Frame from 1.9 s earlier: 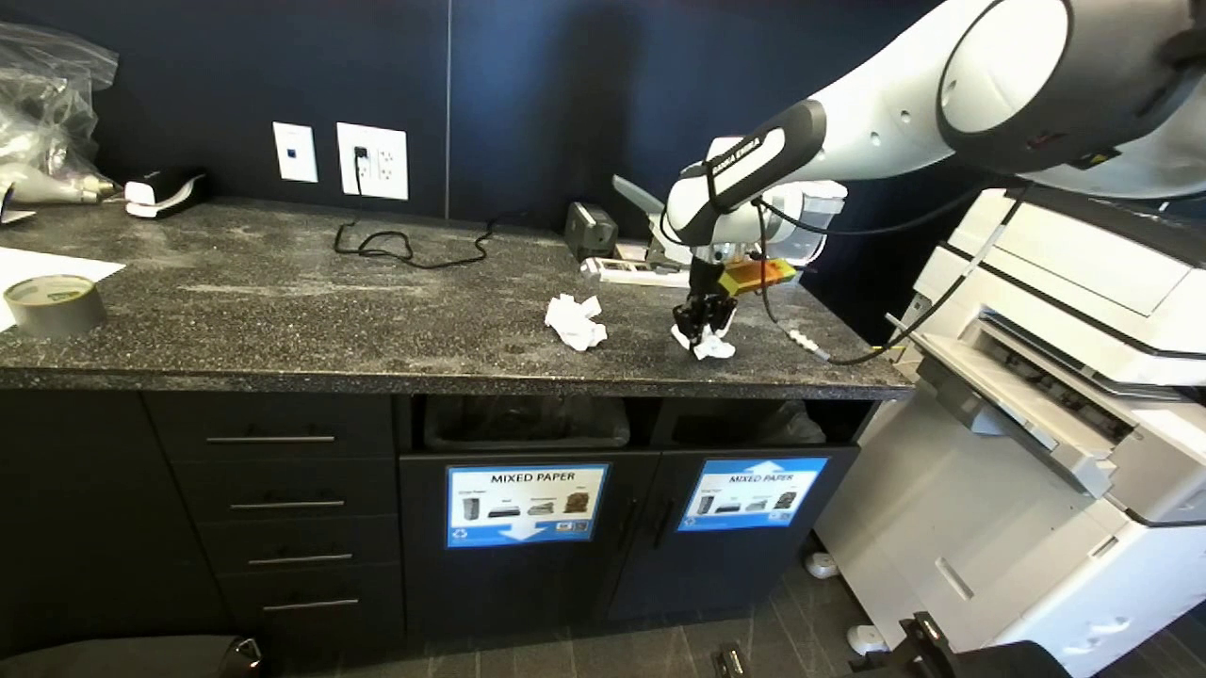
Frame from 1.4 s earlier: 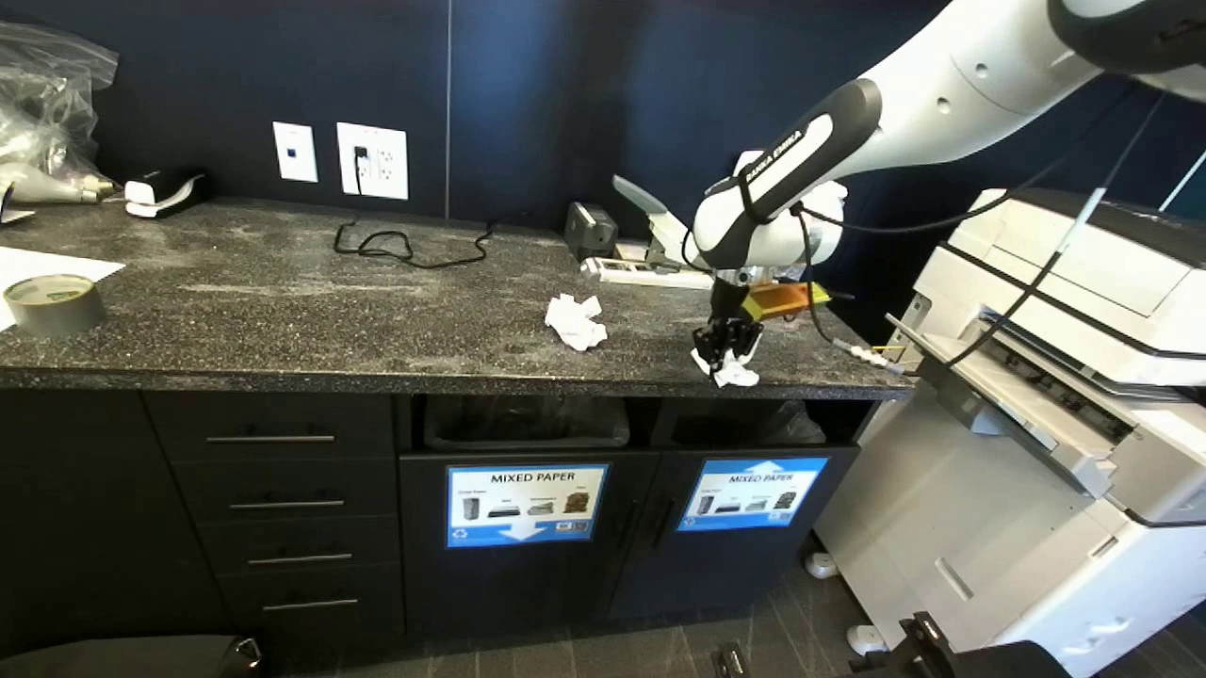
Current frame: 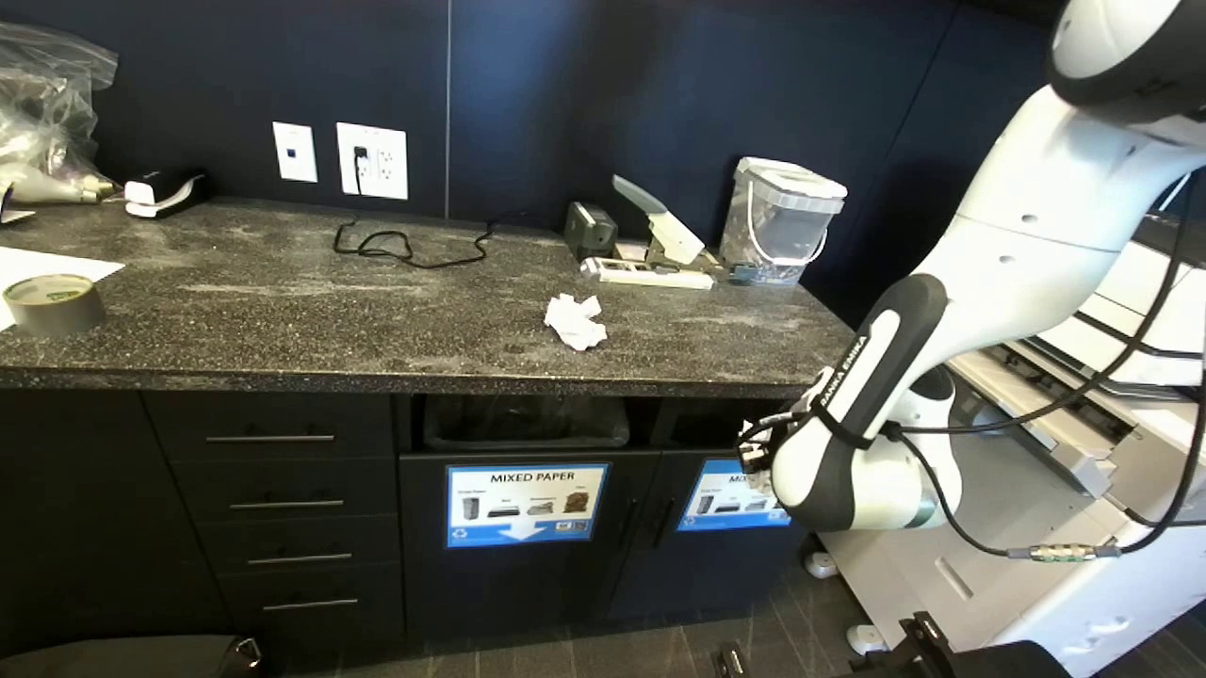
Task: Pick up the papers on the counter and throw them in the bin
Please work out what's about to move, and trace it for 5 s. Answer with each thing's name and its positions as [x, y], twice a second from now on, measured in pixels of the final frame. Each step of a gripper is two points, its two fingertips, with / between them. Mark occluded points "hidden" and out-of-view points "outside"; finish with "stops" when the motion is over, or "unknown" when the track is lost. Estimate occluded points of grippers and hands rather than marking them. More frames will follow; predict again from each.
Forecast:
crumpled white paper: [757, 456] [742, 445] [732, 431] hidden hidden hidden hidden hidden hidden hidden hidden
gripper: [752, 468]/[744, 469] [734, 462]/[727, 462] [725, 436]/[718, 437] [715, 427]/[708, 428] [703, 421]/[697, 422] [705, 418]/[683, 420] [720, 423]/[681, 429] [726, 422]/[688, 433] [740, 420]/[701, 435] [746, 429]/[711, 452] [710, 373]/[679, 396]

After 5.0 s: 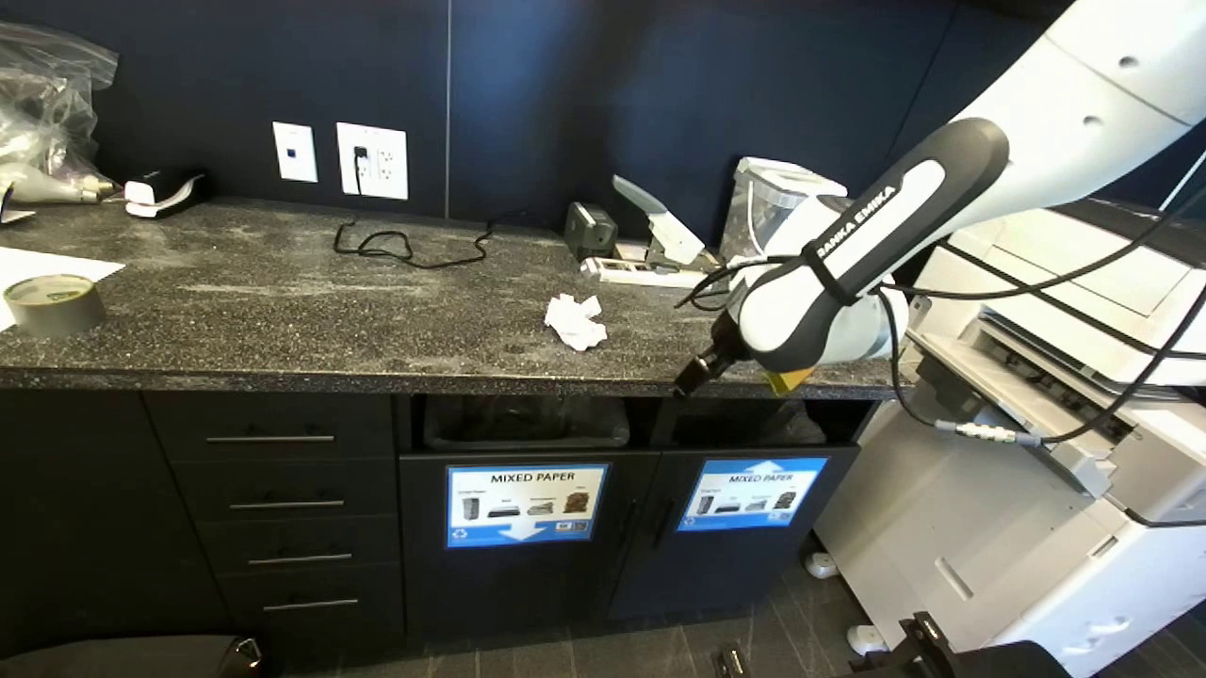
gripper: [710, 373]/[679, 396] [665, 305]/[631, 322] [626, 292]/[591, 303] [583, 295]/[547, 305] [588, 306]/[553, 321] [590, 309]/[555, 326] [589, 317]/[555, 334] [587, 321]/[554, 339] [584, 323]/[558, 338] [576, 328]/[568, 333] [593, 338]/[590, 340]

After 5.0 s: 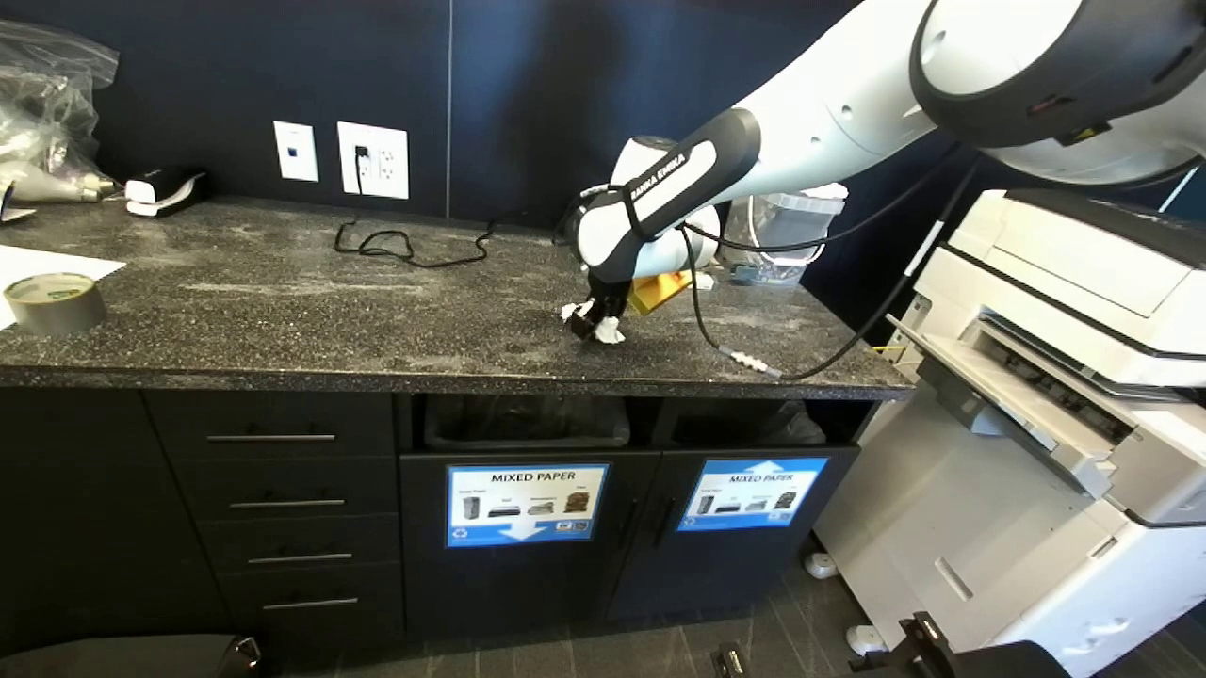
crumpled white paper: [594, 322] [638, 333] [690, 352] [742, 372] [790, 396] [798, 419] [785, 432] [764, 435] [742, 435] hidden hidden
gripper: [593, 338]/[590, 340] [639, 349]/[636, 352] [724, 383]/[720, 385] [772, 408]/[768, 410] [783, 422]/[779, 424] [792, 447]/[788, 448] [774, 451]/[770, 452] [750, 452]/[745, 453] [728, 444]/[723, 444] [721, 423]/[716, 422] [707, 425]/[702, 425]

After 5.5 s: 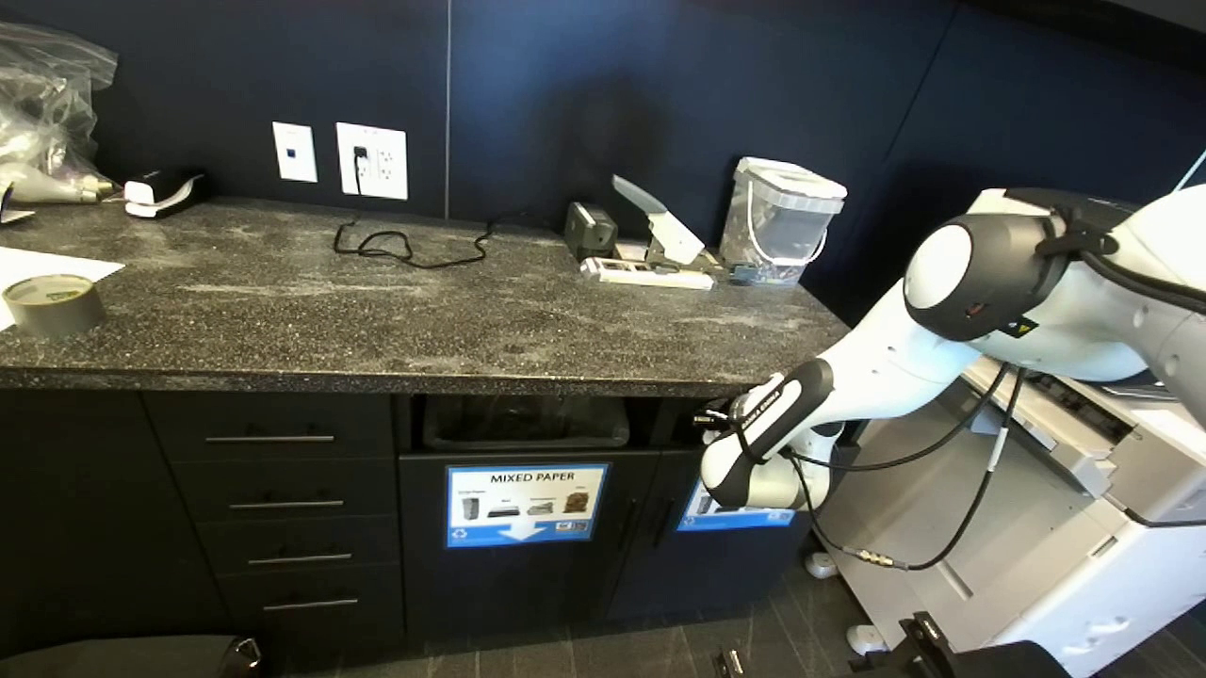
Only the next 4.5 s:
gripper: [703, 424]/[699, 423] [716, 424]/[691, 422] [728, 425]/[689, 423] [738, 429]/[698, 432] [752, 415]/[712, 424] [767, 421]/[727, 438] [846, 411]/[801, 427] [943, 379]/[888, 393] [998, 357]/[924, 364] [1013, 345]/[932, 350]

